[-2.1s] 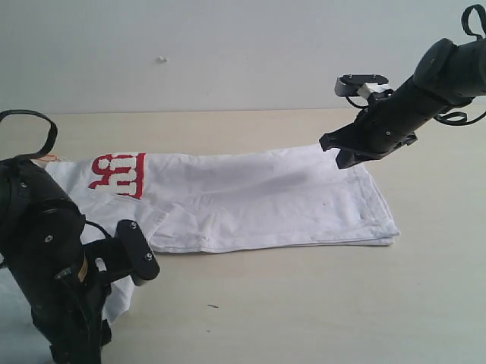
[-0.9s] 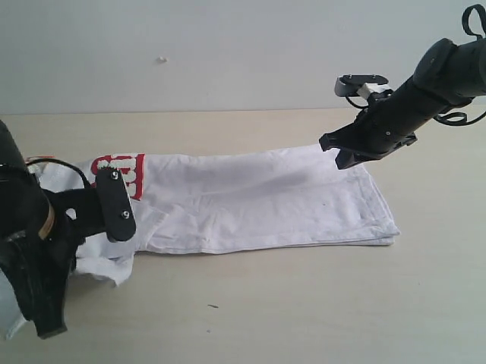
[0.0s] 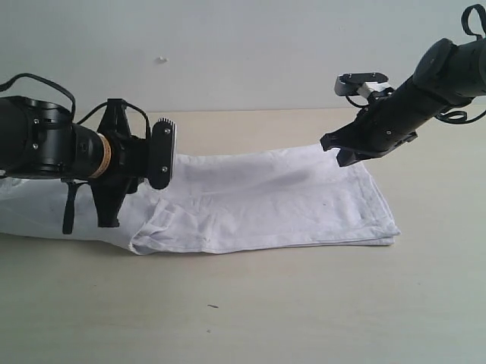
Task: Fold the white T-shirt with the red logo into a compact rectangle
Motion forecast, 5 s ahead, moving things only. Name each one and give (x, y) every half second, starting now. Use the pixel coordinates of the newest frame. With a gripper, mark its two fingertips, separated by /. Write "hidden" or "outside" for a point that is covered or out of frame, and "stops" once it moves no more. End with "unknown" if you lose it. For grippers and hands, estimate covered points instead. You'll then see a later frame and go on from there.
white T-shirt with red logo: (199, 201) (199, 201) (199, 201) (198, 203) (198, 204) (197, 206) (198, 207) (198, 208) (199, 208) (199, 222) (198, 230)
robot's left gripper: (142, 159)/(140, 182) (127, 155)/(129, 159) (95, 242)/(96, 242) (118, 189)/(118, 190) (67, 235)/(67, 236) (98, 211)/(98, 211) (133, 255)/(134, 256) (62, 235)/(62, 235) (48, 234)/(49, 235) (45, 239)/(45, 239) (24, 264)/(25, 264)
robot's right gripper: (338, 162)/(338, 162) (338, 162)/(338, 162) (337, 165)/(338, 165) (337, 166)/(337, 166) (337, 166)/(337, 166) (337, 166)/(337, 166) (337, 167)/(337, 167) (337, 173)/(337, 173) (354, 213)/(354, 213) (358, 246)/(358, 246) (373, 209)/(373, 209)

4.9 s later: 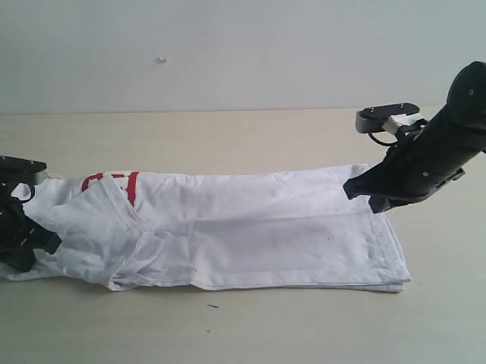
robot's left gripper: (29, 266)/(30, 267) (34, 211)/(35, 212) (86, 179)/(87, 179) (107, 195)/(108, 195) (140, 182)/(140, 183) (152, 199)/(153, 199) (141, 165)/(142, 165) (121, 171)/(121, 171) (121, 171)/(121, 171) (49, 167)/(53, 167) outside/(4, 202)
robot's right gripper: (371, 211)/(371, 211) (371, 208)/(371, 208) (361, 184)/(361, 184) (358, 180)/(358, 180) (358, 183)/(358, 183) (355, 194)/(355, 194) (342, 186)/(342, 186) (316, 170)/(317, 170) (260, 190)/(261, 190) (291, 148)/(291, 148) (302, 156)/(303, 156)

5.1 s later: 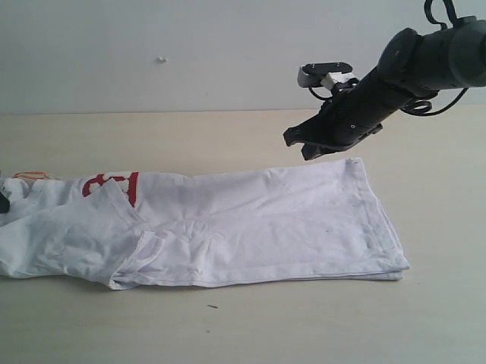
white T-shirt with red logo: (197, 226) (200, 228) (201, 224) (250, 219) (278, 226) (279, 226) (279, 226) (279, 226) (292, 219) (350, 200) (374, 205)
robot's left gripper: outside/(7, 206) outside/(5, 227) (12, 181)/(18, 178) (181, 116)/(188, 113) (298, 181)/(332, 180) (243, 134)/(275, 140) (111, 112)/(136, 114) (93, 114)/(118, 115) (96, 112)/(120, 112) stops
robot's right gripper: (302, 156)/(303, 156) (302, 155)/(302, 155) (299, 147)/(299, 147) (336, 49)/(357, 52) (339, 35)/(361, 39) (365, 74)/(387, 79) (332, 174)/(355, 179) (312, 208)/(333, 210) (320, 176)/(321, 176) (418, 135)/(419, 134) (449, 133)/(477, 124)

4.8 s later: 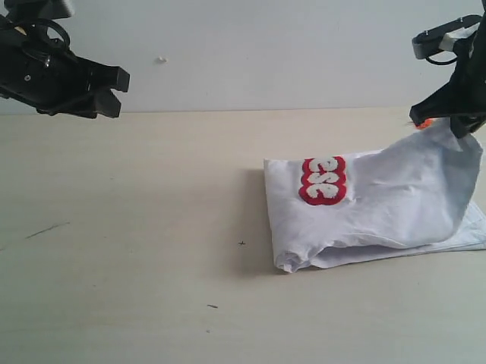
white T-shirt with red logo: (377, 202) (369, 208) (354, 213) (297, 232) (269, 239) (267, 239) (238, 238) (223, 238) (222, 238) (220, 238) (242, 224)
robot's left gripper: (98, 111)/(122, 111) (98, 113)/(123, 112) (128, 127)/(129, 127) (130, 126)/(130, 126) (130, 127)/(131, 127) (199, 218)/(200, 218) (163, 266)/(164, 266) (137, 230)/(137, 230) (113, 133)/(113, 133) (120, 134)/(120, 134) (121, 134)/(122, 134)
robot's right gripper: (454, 134)/(464, 131) (405, 148)/(410, 147) (332, 233)/(332, 233) (258, 257)/(258, 257) (187, 236)/(187, 236) (319, 129)/(319, 129) (324, 131)/(325, 131) (306, 174)/(330, 172) (273, 227)/(304, 225) (262, 230)/(292, 230) (284, 217)/(286, 216)

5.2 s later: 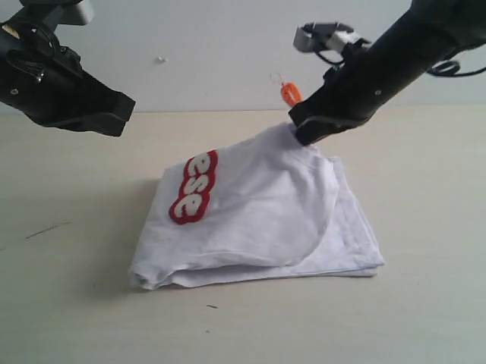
white T-shirt with red logo: (256, 215) (346, 193) (361, 193) (354, 199) (336, 204) (279, 233) (276, 234) (276, 234) (250, 238) (208, 244) (200, 245)
robot's left gripper: (122, 130)/(122, 130) (122, 130)/(123, 130) (123, 130)/(124, 130) (126, 131)/(126, 131) (127, 131)/(128, 131) (128, 131)/(129, 131) (125, 127)/(125, 127) (225, 238)/(225, 239) (180, 283)/(180, 283) (111, 227)/(111, 227) (103, 137)/(103, 137)
robot's right gripper: (298, 140)/(302, 139) (411, 120)/(414, 117) (427, 105)/(456, 87) (319, 182)/(320, 182) (268, 240)/(268, 240) (175, 274)/(175, 274) (229, 176)/(229, 176) (348, 113)/(348, 113) (343, 116)/(343, 116) (309, 171)/(339, 169) (261, 222)/(293, 221)

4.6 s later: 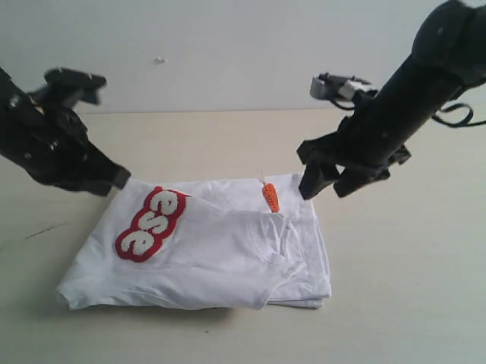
white T-shirt with red logo: (202, 245) (200, 245) (198, 246) (205, 242) (257, 210) (295, 194) (296, 199) (293, 208) (276, 223) (261, 230) (245, 232)
robot's left gripper: (108, 191)/(108, 192) (103, 137)/(103, 137) (103, 136)/(104, 136) (105, 135)/(106, 135) (105, 135)/(106, 135) (106, 132)/(107, 132) (109, 132)/(109, 132) (98, 109)/(99, 109) (83, 80)/(83, 80) (80, 77)/(80, 77) (79, 72)/(80, 72)
robot's right gripper: (298, 196)/(333, 195) (263, 223)/(295, 222) (243, 248)/(271, 242) (266, 244)/(268, 243) (300, 116)/(302, 114) (361, 122)/(364, 119) (349, 121)/(361, 112) (282, 219)/(282, 219) (201, 264)/(201, 264) (199, 216)/(199, 216) (195, 247)/(195, 247)

